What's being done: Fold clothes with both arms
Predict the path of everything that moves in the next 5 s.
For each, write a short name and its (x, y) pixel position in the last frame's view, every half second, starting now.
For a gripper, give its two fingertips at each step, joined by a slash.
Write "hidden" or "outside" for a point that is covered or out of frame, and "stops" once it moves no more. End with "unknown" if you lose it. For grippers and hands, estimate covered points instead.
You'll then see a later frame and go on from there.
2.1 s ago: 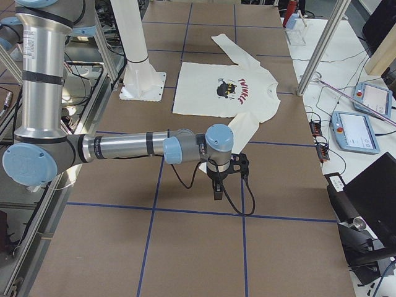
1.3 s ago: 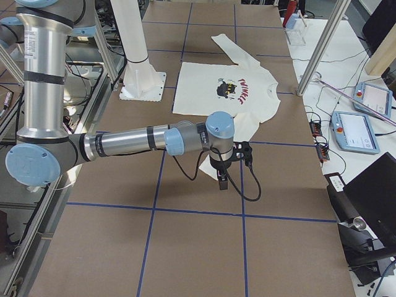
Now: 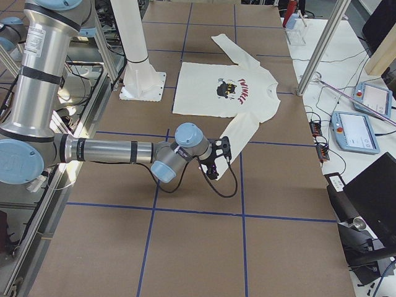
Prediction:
cream long-sleeve printed shirt: (229, 95) (229, 95) (229, 95) (229, 95) (229, 95) (229, 94) (229, 92) (228, 89) (228, 88) stops
robot's right gripper: (215, 156)/(217, 174) (220, 164)/(221, 178) (219, 168)/(220, 181) (217, 171)/(218, 183) (218, 175)/(218, 175) (220, 165)/(220, 165) (233, 128)/(233, 128) (253, 79)/(253, 79) (253, 54)/(253, 55) (247, 53)/(247, 53) (249, 43)/(247, 49)

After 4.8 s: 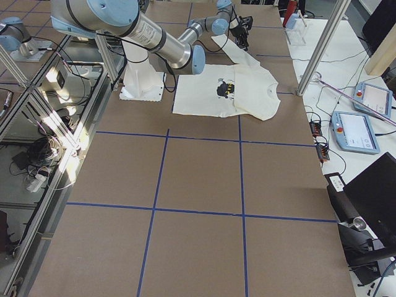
robot's left gripper: outside outside outside (227, 10)/(220, 13) (220, 20)/(213, 26) (217, 29)/(210, 34) (217, 34)/(211, 39) (218, 36)/(212, 40) (215, 38)/(215, 39) (224, 34)/(224, 34) (244, 30)/(244, 30)
robot's right gripper: (248, 47)/(247, 51) (255, 39)/(253, 49) (260, 52)/(260, 62) (257, 86)/(262, 99) (244, 126)/(251, 141) (235, 140)/(243, 158) stops

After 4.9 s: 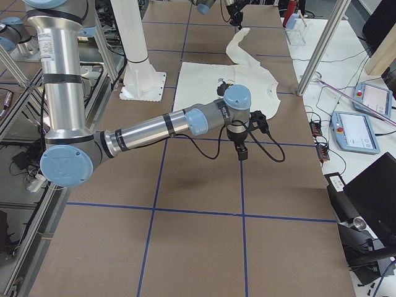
robot's left gripper: (241, 31)/(241, 31) (257, 34)/(257, 34) (252, 69)/(252, 69) (242, 88)/(242, 89) (242, 81)/(240, 89) (240, 61)/(235, 68) (239, 43)/(232, 50) (239, 33)/(231, 39) (242, 17)/(232, 23) (243, 14)/(233, 20) (243, 14)/(233, 20)
robot's right gripper: (233, 141)/(241, 158) (233, 142)/(240, 160) (232, 144)/(239, 162) (232, 145)/(238, 163) (233, 142)/(240, 160) (238, 127)/(243, 144) (246, 100)/(249, 114) (246, 91)/(249, 101) (242, 91)/(244, 99) (239, 96)/(241, 102) (239, 101)/(241, 105)

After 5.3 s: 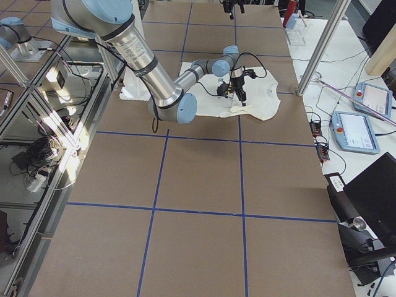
robot's left gripper: (243, 14)/(233, 20) (242, 15)/(233, 21) (241, 16)/(232, 22) (229, 25)/(224, 29) (213, 40)/(210, 44) (195, 54)/(195, 57) (187, 59)/(187, 63) (186, 61)/(186, 65) (185, 62)/(185, 66) stops
robot's right gripper: (241, 103)/(244, 107) (249, 111)/(252, 113) (250, 102)/(255, 110) (230, 86)/(229, 98) (201, 81)/(196, 95) (189, 85)/(183, 99) stops

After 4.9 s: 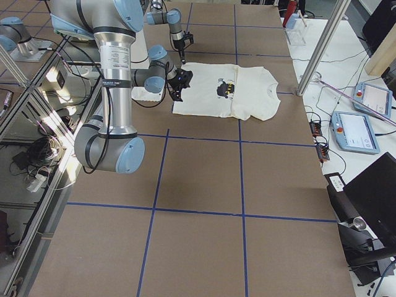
cream long-sleeve printed shirt: (226, 90) (226, 90) (226, 90) (226, 90) (226, 90) (226, 90) (225, 88) (223, 87) stops
robot's left gripper: (185, 65)/(185, 65) (184, 64)/(184, 64) (183, 62)/(183, 62) (183, 62)/(183, 62) (183, 62)/(183, 62) (183, 61)/(183, 62) (180, 53)/(180, 53) (170, 30)/(170, 30) (186, 32)/(186, 32) (214, 31)/(214, 31) (229, 44)/(229, 44)
robot's right gripper: (189, 88)/(182, 101) (186, 96)/(180, 106) (179, 104)/(174, 112) (177, 107)/(172, 115) (177, 110)/(174, 115) (177, 112)/(177, 112) (176, 103)/(176, 103) (165, 82)/(165, 82) (183, 74)/(183, 75) (212, 77)/(212, 77) (232, 86)/(231, 87)

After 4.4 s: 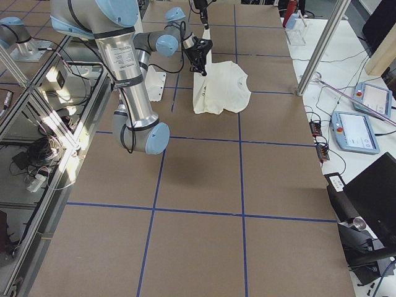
robot's left gripper: (207, 30)/(207, 30) (226, 39)/(226, 39) (235, 52)/(235, 52) (236, 56)/(236, 56) (236, 56)/(236, 56) (235, 54)/(235, 57) (229, 48)/(228, 55) (212, 53)/(210, 58) (204, 59)/(202, 63) (201, 62)/(200, 66) (201, 64)/(201, 64)
robot's right gripper: (205, 75)/(205, 76) (227, 83)/(226, 83) (240, 96)/(240, 96) (243, 103)/(243, 103) (246, 105)/(246, 105) (245, 105)/(243, 109) (244, 97)/(241, 108) (241, 94)/(238, 106) stops

